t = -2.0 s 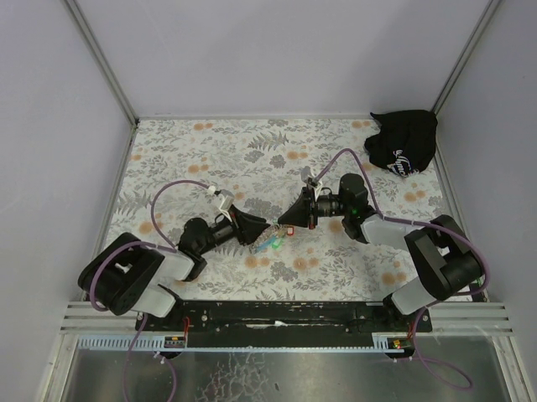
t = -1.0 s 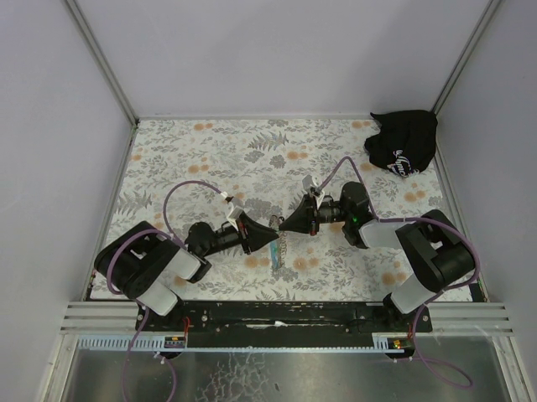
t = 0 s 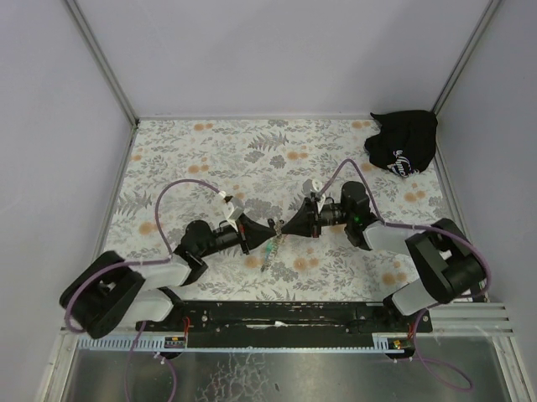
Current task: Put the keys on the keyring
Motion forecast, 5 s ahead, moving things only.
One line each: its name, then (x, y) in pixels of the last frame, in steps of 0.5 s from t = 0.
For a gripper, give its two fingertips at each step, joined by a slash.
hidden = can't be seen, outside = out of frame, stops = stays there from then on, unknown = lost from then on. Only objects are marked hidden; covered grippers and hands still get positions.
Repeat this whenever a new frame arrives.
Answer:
robot's left gripper: (276, 230)/(276, 230) (271, 228)/(271, 228) (269, 230)/(269, 230) (271, 232)/(271, 232) (272, 234)/(272, 234) (273, 233)/(273, 233) (273, 233)/(273, 233) (274, 233)/(274, 233) (269, 230)/(272, 234) (262, 222)/(268, 230) (263, 226)/(269, 232)
robot's right gripper: (282, 230)/(282, 229) (285, 229)/(284, 223) (282, 222)/(281, 217) (280, 224)/(279, 218) (275, 222)/(274, 216) (277, 232)/(275, 226) (277, 233)/(275, 228) (274, 234)/(274, 232) (274, 232)/(274, 232) (275, 229)/(275, 229) (275, 226)/(275, 226)

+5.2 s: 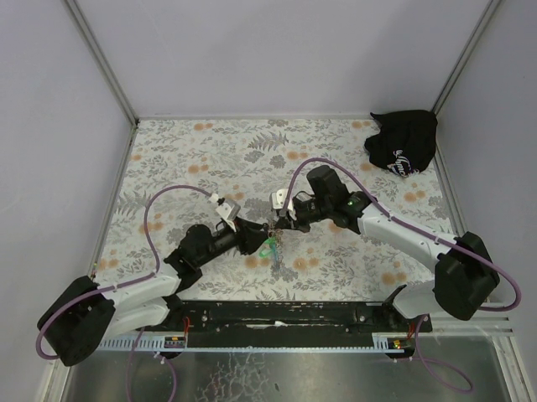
robot's left gripper: (265, 227)/(271, 233) (277, 227)/(283, 234) (266, 227)/(273, 235) (264, 228)/(268, 232) (268, 231)/(271, 235) (269, 231)/(271, 234) (271, 231)/(272, 233) (273, 233)/(273, 233) (271, 233)/(271, 233) (274, 234)/(274, 234) (277, 233)/(277, 233)
robot's right gripper: (275, 227)/(275, 227) (274, 229)/(274, 229) (272, 229)/(272, 229) (273, 229)/(273, 229) (274, 229)/(274, 229) (273, 231)/(273, 231) (273, 231)/(273, 231) (274, 231)/(274, 231) (282, 232)/(288, 208) (293, 222)/(313, 203) (287, 222)/(306, 203)

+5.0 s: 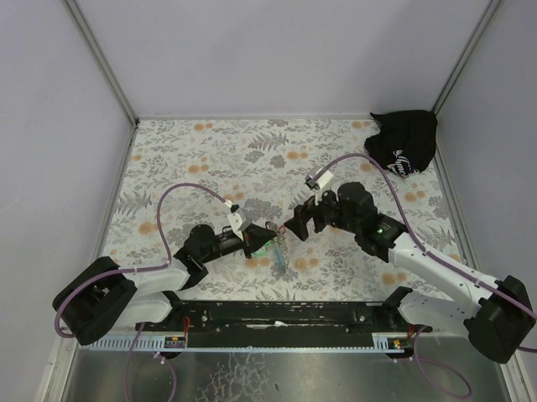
key with blue tag: hidden hidden hidden hidden (379, 226) (374, 226) (364, 227) (356, 234) (355, 240) (354, 240) (346, 240)
robot's right gripper: (285, 223)/(304, 204) (279, 235)/(297, 216) (283, 242)/(300, 220) (313, 223)/(339, 209) (362, 210)/(388, 217) (380, 215)/(398, 226) (367, 217)/(378, 224) (343, 229)/(355, 232) (357, 229)/(366, 230) (360, 235)/(366, 237) (358, 236)/(358, 236)

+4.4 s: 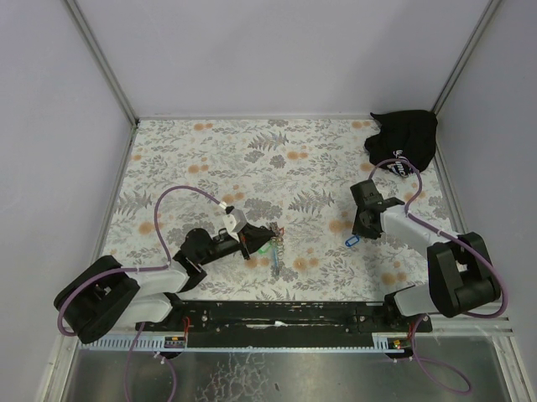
key with blue tag: (355, 240) (347, 240) (339, 241) (337, 241) (336, 241) hidden (331, 225) (330, 226) (329, 228) (336, 229) (342, 229)
robot's right gripper: (359, 234)/(365, 235) (359, 237)/(360, 237) (338, 234)/(339, 235) (332, 232)/(349, 235) (323, 240)/(338, 241) (313, 227)/(326, 227) (336, 226)/(342, 226) (332, 227)/(336, 227) (333, 231)/(333, 231) (328, 222)/(328, 222) (350, 224)/(350, 224)

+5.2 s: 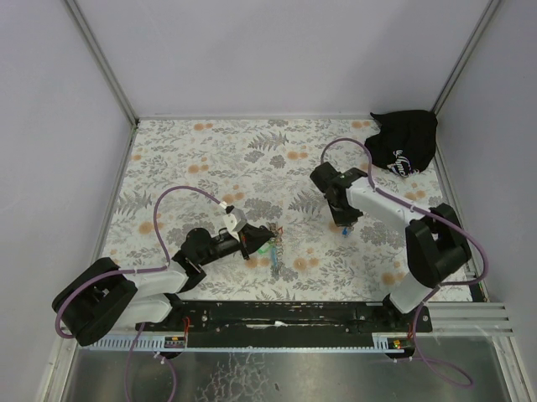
key with blue tag: (346, 229) (328, 226) (315, 222) (312, 221) (309, 226) (310, 225) (310, 225) (312, 224) (318, 220) hidden hidden
robot's right gripper: (351, 224)/(351, 224) (319, 227)/(319, 227) (312, 224)/(327, 219) (315, 228)/(330, 225) (299, 236)/(310, 234) (309, 221)/(315, 219) (312, 223)/(318, 221) (314, 225)/(317, 224) (320, 224)/(320, 224) (338, 206)/(338, 206) (348, 208)/(348, 208)

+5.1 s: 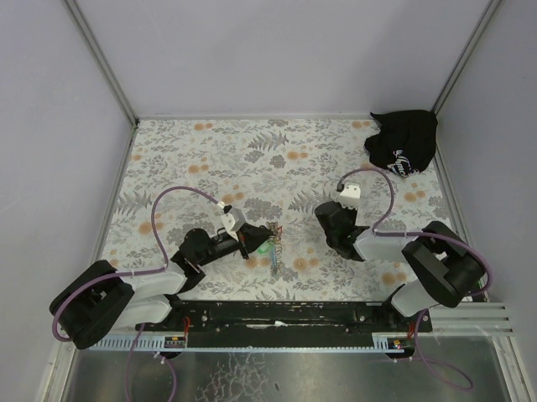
key with blue tag: hidden hidden hidden hidden (339, 224) (340, 224) (340, 228) (328, 234) stops
robot's right gripper: (345, 211)/(345, 211) (338, 225)/(338, 225) (328, 228)/(334, 229) (323, 221)/(339, 222) (332, 207)/(345, 209) (335, 209)/(340, 210) (342, 225)/(344, 226) (332, 240)/(333, 240) (330, 234)/(335, 233) stops

